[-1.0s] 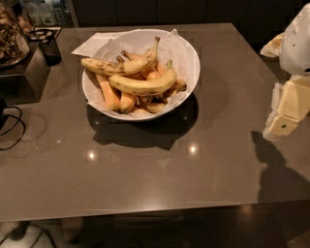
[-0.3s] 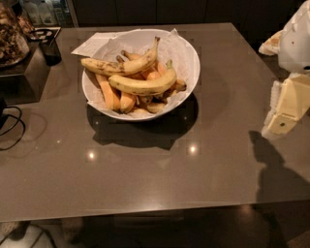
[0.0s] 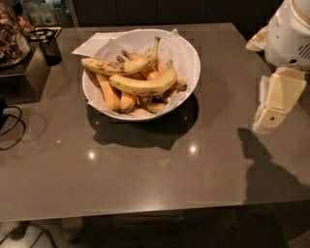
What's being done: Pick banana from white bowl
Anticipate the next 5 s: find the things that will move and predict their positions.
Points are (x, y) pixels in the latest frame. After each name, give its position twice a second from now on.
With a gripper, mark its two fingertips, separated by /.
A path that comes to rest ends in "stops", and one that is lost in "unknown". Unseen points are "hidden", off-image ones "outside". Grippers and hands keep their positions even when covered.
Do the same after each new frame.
robot gripper: (261, 131)/(248, 47) (249, 129)/(233, 46) (232, 123)/(213, 43) (213, 116)/(191, 39) (194, 109)/(170, 36) (183, 105)/(162, 43) (172, 101)/(155, 51) (165, 99)/(152, 58) (166, 100)/(156, 64) (162, 100)/(155, 73) (159, 104)/(152, 81)

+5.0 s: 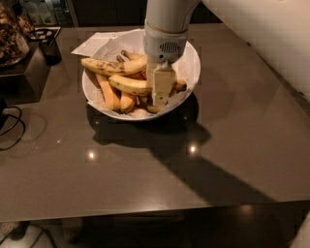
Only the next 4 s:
yellow banana with green stem: (144, 84) (144, 84) (144, 83) (144, 83) (144, 77) (144, 72) (142, 71) (142, 71) (143, 75)
robot gripper: (159, 104)/(152, 81) (157, 101)/(153, 81) (156, 96)/(154, 81) (156, 96)/(154, 81) (156, 91)/(153, 76) (154, 86)/(151, 70) (152, 86)/(149, 69) (152, 87)/(149, 69) (153, 92)/(150, 72)

